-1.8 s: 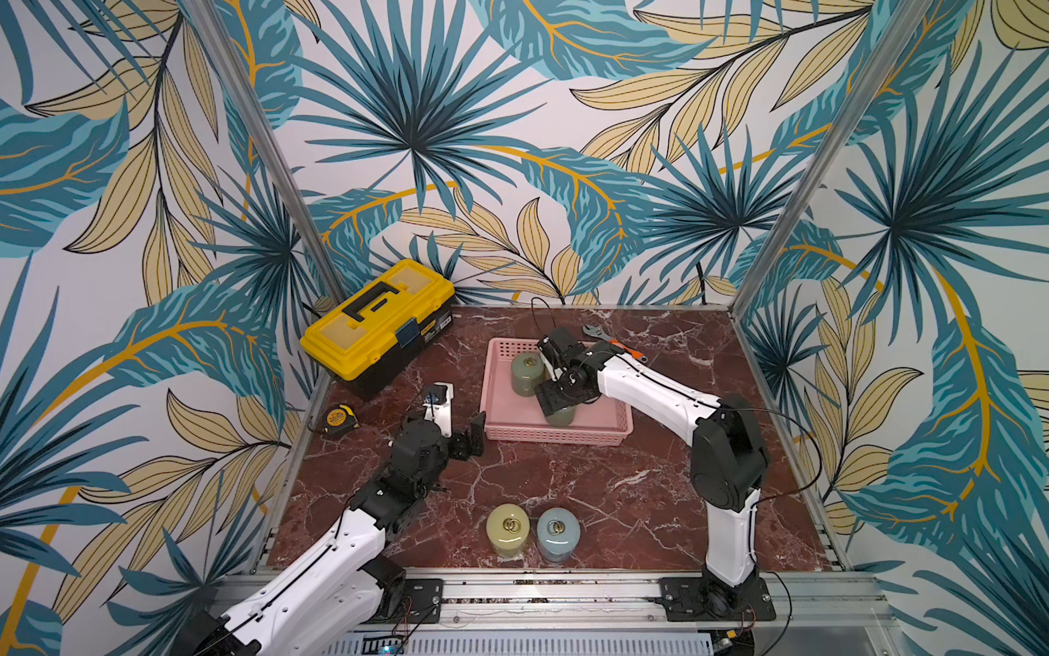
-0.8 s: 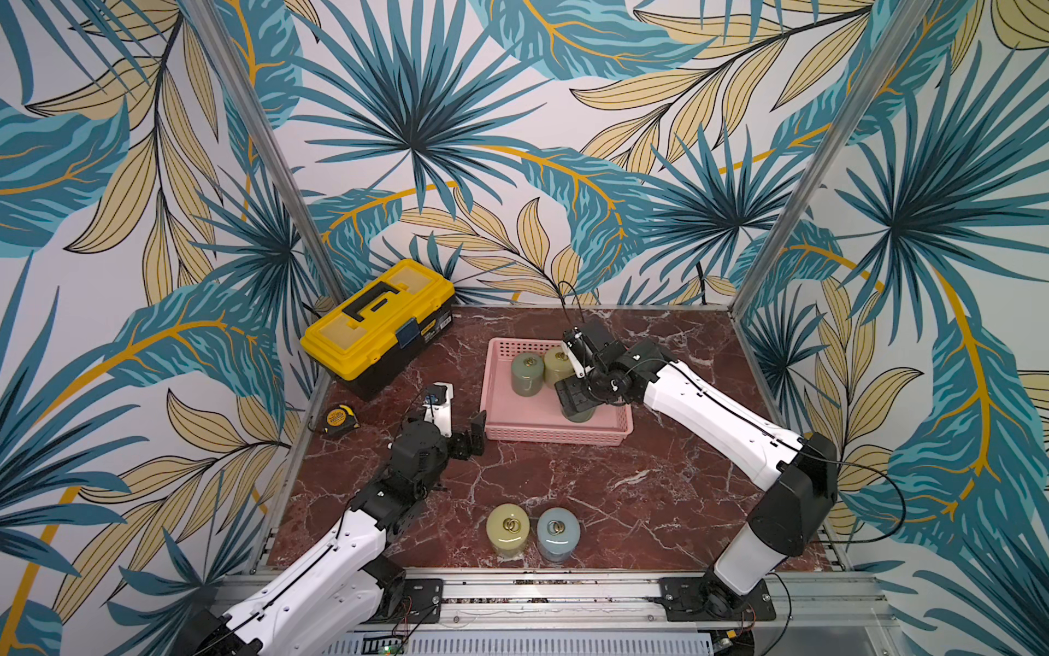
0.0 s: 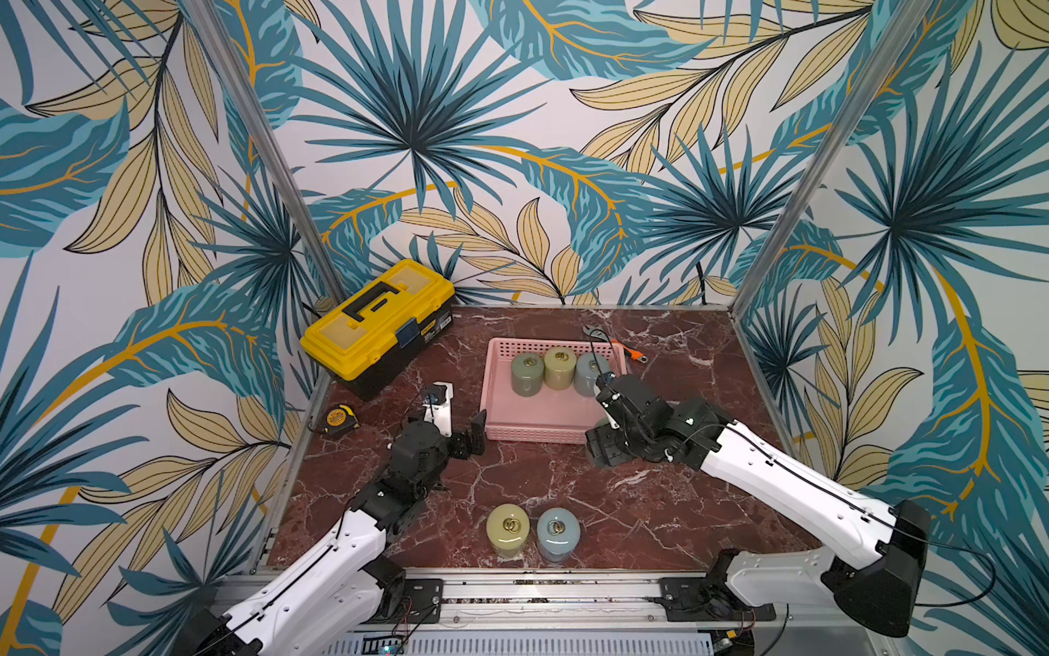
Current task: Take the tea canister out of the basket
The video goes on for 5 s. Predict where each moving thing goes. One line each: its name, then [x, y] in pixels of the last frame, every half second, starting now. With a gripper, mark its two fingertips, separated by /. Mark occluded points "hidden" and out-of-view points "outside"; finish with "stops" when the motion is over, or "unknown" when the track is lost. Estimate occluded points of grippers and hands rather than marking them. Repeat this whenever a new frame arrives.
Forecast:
green tea canister: [606, 446] [613, 477] [614, 506] [612, 523] [610, 527] stops
left gripper: [485, 426]/[482, 412] [485, 426]/[482, 412] [485, 426]/[483, 412] [485, 426]/[483, 412] [485, 426]/[483, 412] [485, 426]/[483, 412] [486, 426]/[483, 412] [487, 426]/[483, 412] [488, 428]/[487, 413] [506, 405]/[493, 402] [523, 390]/[507, 384]
right gripper: [590, 444]/[618, 433] [592, 476]/[623, 464] [594, 505]/[624, 494] [591, 523]/[624, 513] [589, 530]/[623, 520] [586, 533]/[623, 523] [584, 531]/[622, 521] [579, 515]/[620, 505] [587, 482]/[618, 471] [603, 438]/[628, 431] [608, 425]/[631, 420]

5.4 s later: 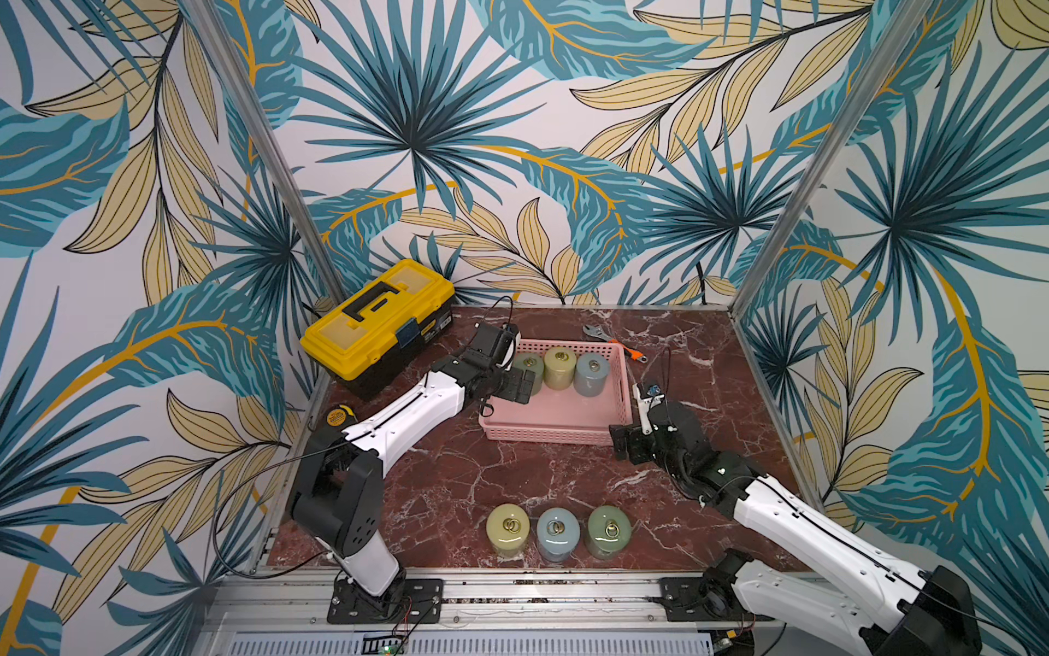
green tea canister: [526, 374] [526, 374] [526, 374] [526, 374] [526, 374] [525, 370] [521, 371] [519, 384] [521, 402] [532, 422] [548, 440]
left gripper: [534, 376]/[516, 366] [543, 369]/[520, 359] [545, 369]/[520, 359] [547, 369]/[520, 359] [547, 368]/[520, 359] [545, 363]/[518, 354] [541, 362]/[513, 353] [538, 380]/[509, 370] [539, 403]/[510, 393] [550, 426]/[521, 414] [566, 445]/[537, 432]

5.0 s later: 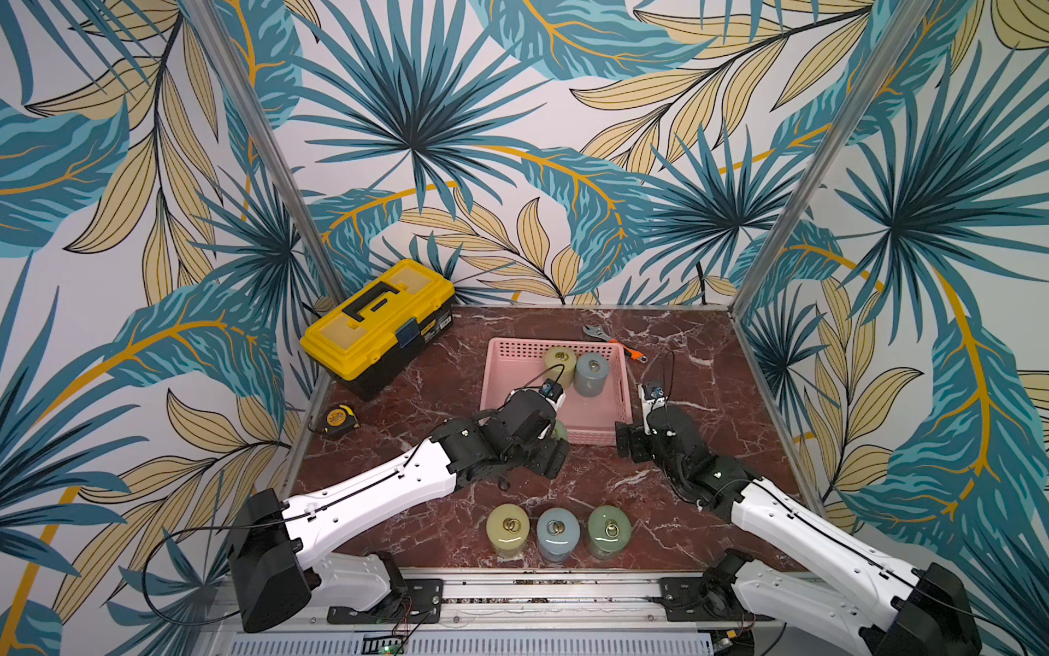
green tea canister: [549, 441] [559, 462] [559, 471] stops
left gripper: [567, 446]/[538, 433] [579, 463]/[549, 450] [580, 470]/[549, 457] [580, 475]/[549, 462] [580, 477]/[549, 464] [582, 478]/[547, 464] [581, 472]/[545, 458] [570, 445]/[540, 434] [538, 421]/[516, 417] [516, 419]/[501, 421] [510, 414]/[497, 419]
right gripper: [616, 425]/[634, 423] [618, 423]/[636, 423] [619, 423]/[636, 423] [620, 423]/[636, 423] [620, 423]/[636, 423] [620, 423]/[636, 423] [618, 423]/[635, 423] [613, 423]/[632, 422] [602, 406]/[625, 402] [591, 385]/[617, 378] [581, 370]/[607, 363]

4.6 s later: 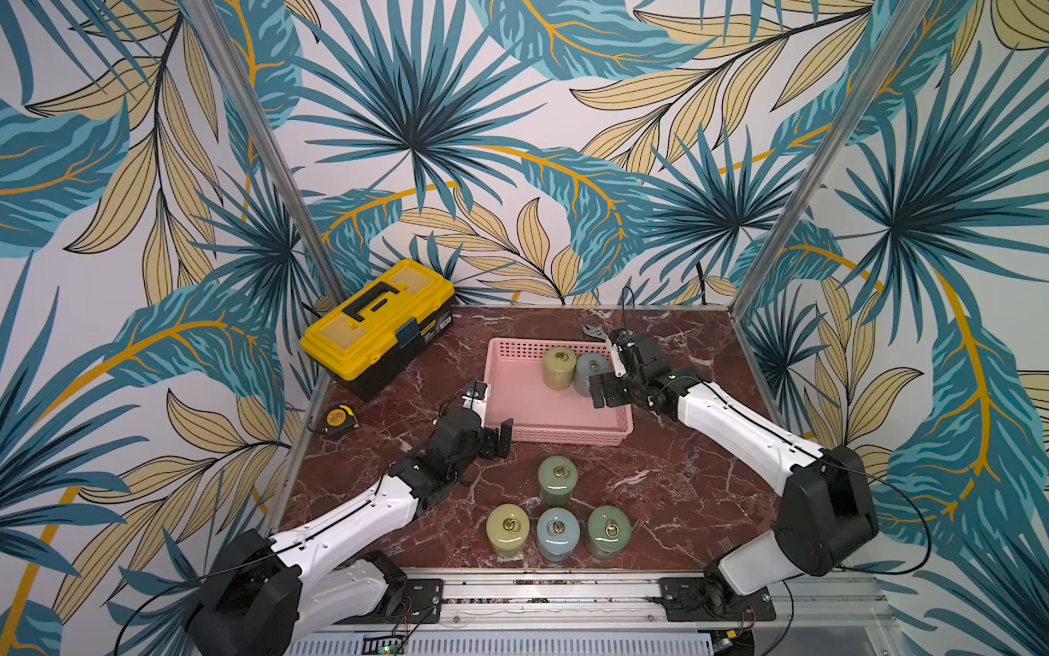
light blue tea canister: [590, 374] [590, 374] [590, 374] [590, 374] [590, 374] [591, 375] [597, 376] [598, 388] [600, 404] [605, 431] [607, 453]
right gripper: [588, 379]/[615, 372] [579, 368]/[605, 362] [575, 365]/[601, 359] [572, 364]/[600, 358] [574, 364]/[600, 358] [576, 364]/[603, 357] [584, 363]/[610, 358] [586, 376]/[613, 370] [588, 397]/[616, 389] [590, 428]/[620, 418] [592, 453]/[621, 442]

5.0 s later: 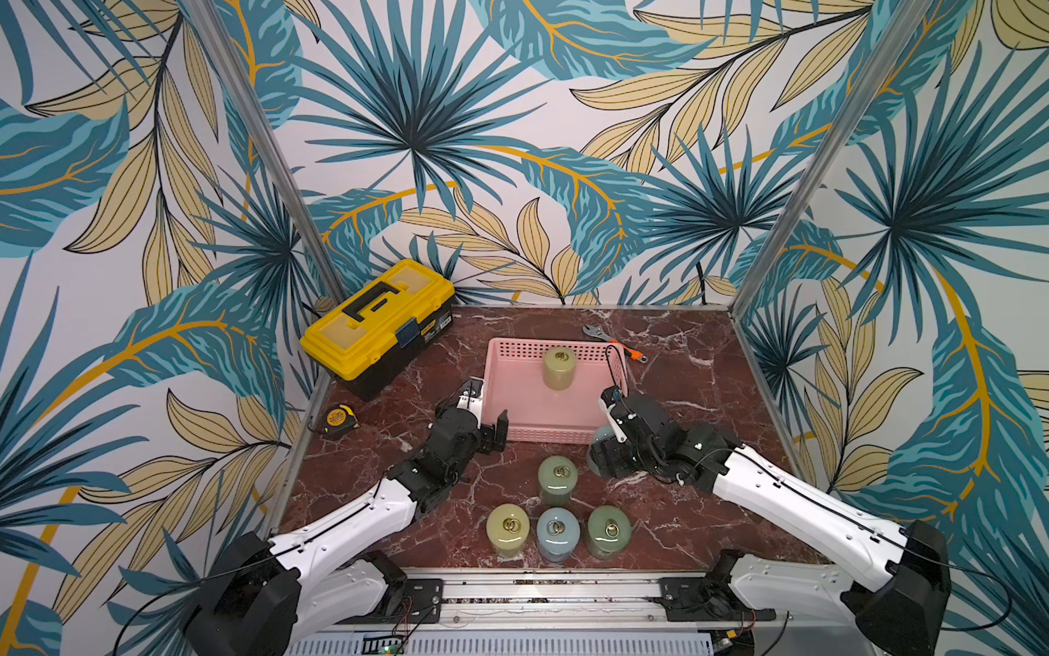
light blue tea canister: [606, 453] [608, 461] [605, 470] [603, 477] stops
left gripper: [506, 410]/[497, 417] [506, 410]/[497, 417] [506, 411]/[497, 417] [506, 412]/[497, 417] [506, 412]/[497, 417] [507, 412]/[497, 417] [508, 412]/[497, 417] [520, 414]/[506, 418] [539, 400]/[519, 399] [559, 384]/[537, 378] [574, 373]/[549, 364]
right gripper: [592, 453]/[621, 441] [593, 464]/[623, 453] [591, 473]/[620, 462] [589, 479]/[620, 468] [588, 481]/[620, 470] [586, 481]/[620, 470] [584, 477]/[620, 468] [585, 459]/[618, 450] [600, 434]/[625, 426] [610, 426]/[631, 423] [614, 426]/[634, 426]

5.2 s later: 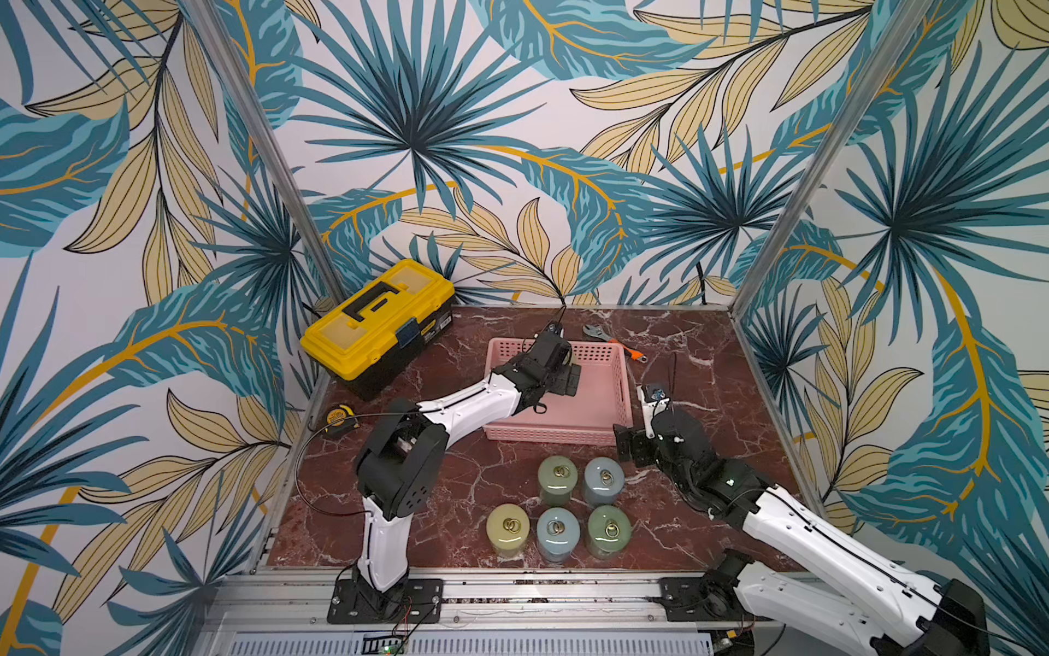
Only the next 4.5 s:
yellow tea canister: [559, 367] [559, 367] [559, 367] [559, 367] [559, 368] [557, 366] [553, 358] [548, 364] [536, 383] [520, 412]
left gripper: [579, 369]/[552, 359] [582, 368]/[554, 358] [585, 367]/[556, 356] [583, 366]/[555, 356] [581, 366]/[554, 356] [579, 361]/[552, 352] [575, 354]/[547, 345] [569, 364]/[540, 354] [555, 388]/[526, 377] [539, 418]/[508, 407]

